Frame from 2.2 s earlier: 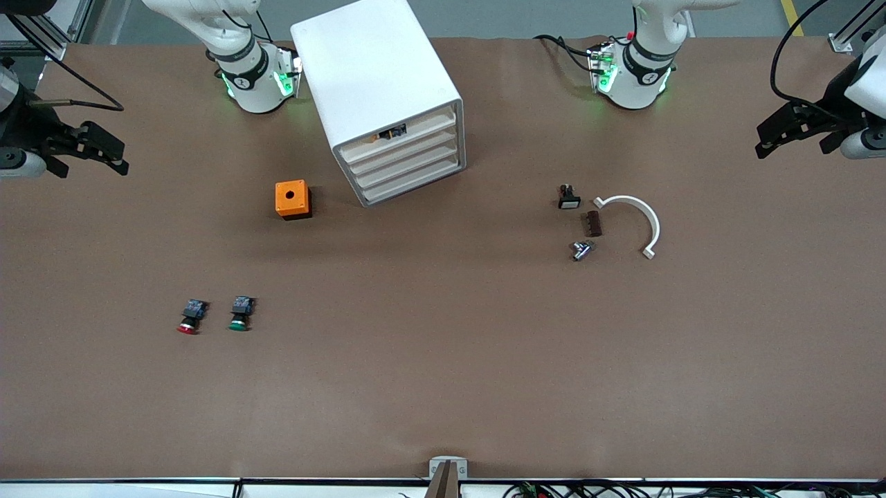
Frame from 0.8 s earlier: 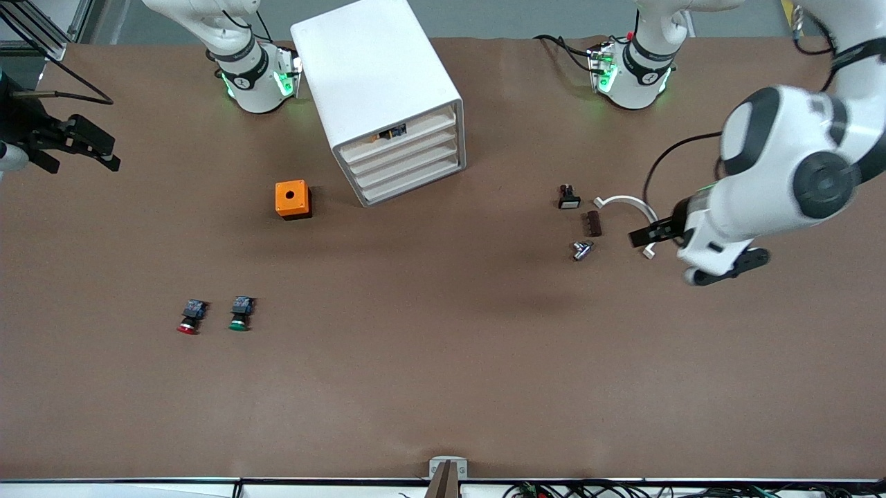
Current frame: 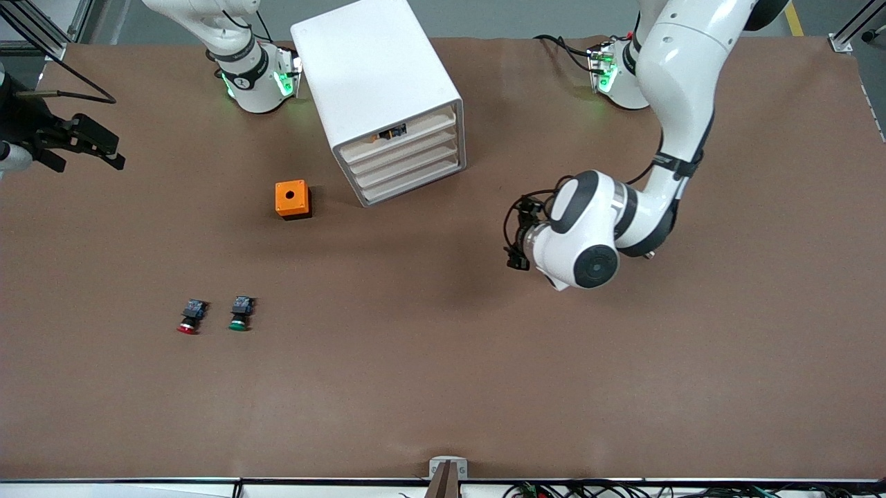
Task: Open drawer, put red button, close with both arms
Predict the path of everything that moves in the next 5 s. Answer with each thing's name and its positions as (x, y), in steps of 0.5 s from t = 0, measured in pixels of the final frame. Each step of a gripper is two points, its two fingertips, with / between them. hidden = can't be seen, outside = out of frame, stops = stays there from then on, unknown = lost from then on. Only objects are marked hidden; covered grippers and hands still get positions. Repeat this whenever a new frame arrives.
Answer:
red push button: (192, 317) (192, 317) (192, 317) (192, 317) (192, 317) (192, 317) (192, 317) (191, 310) (225, 281) (307, 232) (356, 208)
white drawer: (388, 108) (388, 108) (388, 108) (388, 108) (397, 132) (406, 155) (411, 170) stops
robot's left gripper: (505, 246)/(513, 208) (449, 206)/(444, 175) (423, 182)/(418, 165) (408, 167)/(404, 151) (401, 152)/(400, 148) (412, 181)/(411, 177) (422, 217)/(419, 209) (444, 256)/(434, 226) (503, 293)/(491, 252) (565, 295)/(570, 248) (588, 296)/(606, 253)
robot's right gripper: (66, 168)/(121, 165) (67, 167)/(121, 164) (68, 171)/(122, 169) (86, 226)/(133, 228) (134, 279)/(174, 286) (165, 305)/(199, 312) (174, 309)/(205, 316) (191, 306)/(204, 310) (210, 264)/(224, 274) (319, 210)/(330, 224) (385, 183)/(394, 197)

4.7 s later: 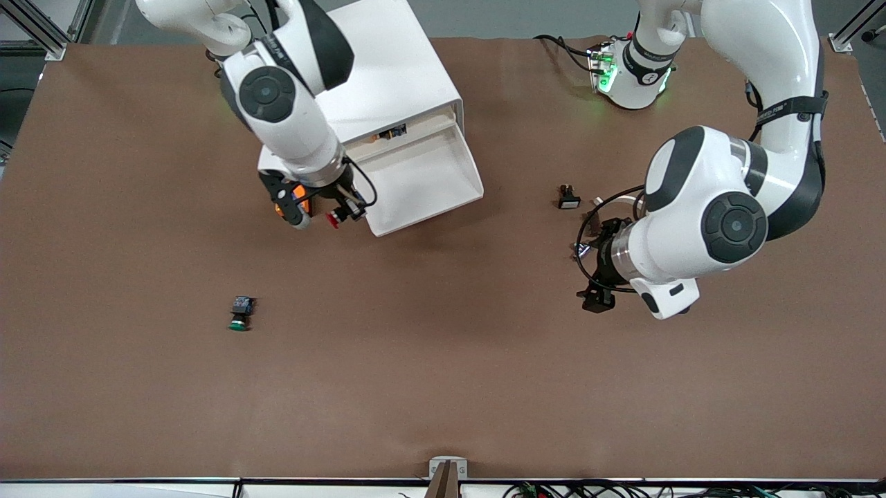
red push button: (342, 212) (367, 204) (391, 197) (412, 189) (410, 180) hidden hidden hidden hidden hidden hidden
white drawer: (411, 172) (411, 172) (411, 172) (411, 170) (407, 159) (396, 130) (388, 108) stops
robot's left gripper: (580, 294)/(591, 248) (575, 290)/(602, 252) (536, 288)/(570, 262) (488, 260)/(525, 244) (438, 227)/(472, 212) (412, 188)/(445, 171) (404, 169)/(435, 150) (469, 230)/(502, 204) (616, 268)/(651, 239) (716, 230)/(766, 209) (761, 175)/(820, 160)
robot's right gripper: (350, 199)/(360, 213) (407, 175)/(415, 189) (417, 171)/(426, 189) (375, 172)/(402, 202) (211, 206)/(256, 222) (119, 215)/(168, 221) (91, 217)/(143, 220) (73, 217)/(126, 219) (66, 197)/(120, 199) (51, 176)/(106, 179) (59, 177)/(114, 178)

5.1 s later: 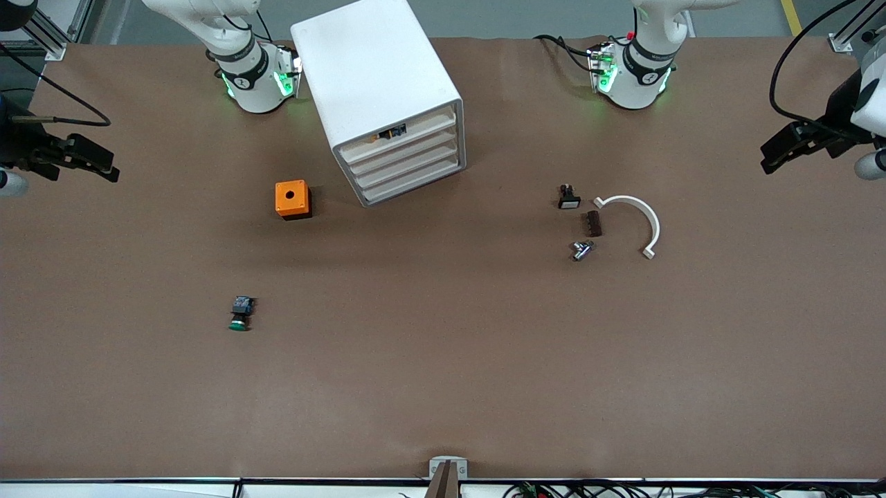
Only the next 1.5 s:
robot's left gripper: (764, 170)/(823, 156) (764, 159)/(824, 149) (760, 158)/(821, 150) (747, 153)/(806, 147)

